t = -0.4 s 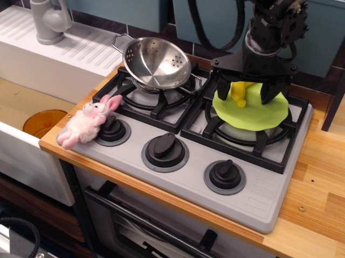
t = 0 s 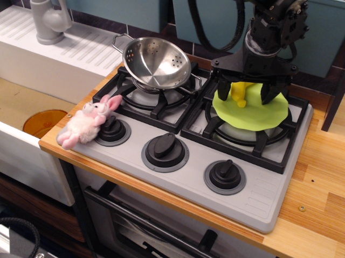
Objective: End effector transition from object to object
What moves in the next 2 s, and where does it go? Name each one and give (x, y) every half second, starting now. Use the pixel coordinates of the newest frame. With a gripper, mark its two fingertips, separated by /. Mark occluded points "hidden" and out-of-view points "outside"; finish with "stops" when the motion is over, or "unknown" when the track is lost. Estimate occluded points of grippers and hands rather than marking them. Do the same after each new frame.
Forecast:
black robot gripper: (223, 99)/(264, 103) (226, 45)/(275, 58) (205, 20)/(256, 39) (147, 40)/(193, 57) (89, 60)/(130, 76)

